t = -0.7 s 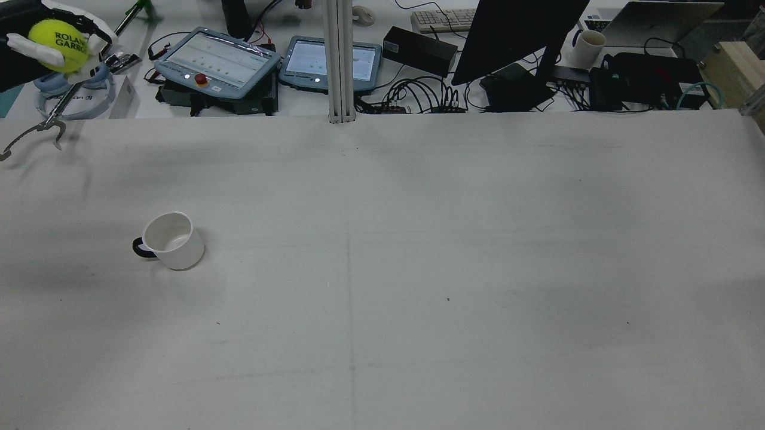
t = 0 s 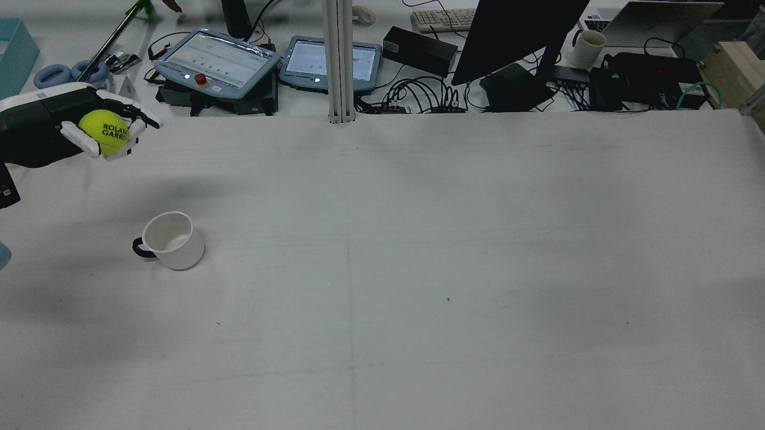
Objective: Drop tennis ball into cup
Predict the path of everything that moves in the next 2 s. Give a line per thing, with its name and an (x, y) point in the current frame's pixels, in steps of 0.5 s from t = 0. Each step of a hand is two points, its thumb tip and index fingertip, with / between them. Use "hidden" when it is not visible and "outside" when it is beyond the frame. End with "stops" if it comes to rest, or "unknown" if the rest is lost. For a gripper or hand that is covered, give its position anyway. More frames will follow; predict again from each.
yellow tennis ball: (103, 133) (112, 149) (143, 186) (137, 190) (177, 244)
black and white robot hand: (97, 152)/(159, 127) (115, 167)/(167, 144) (142, 197)/(205, 170) (127, 208)/(201, 150) (136, 215)/(196, 153)

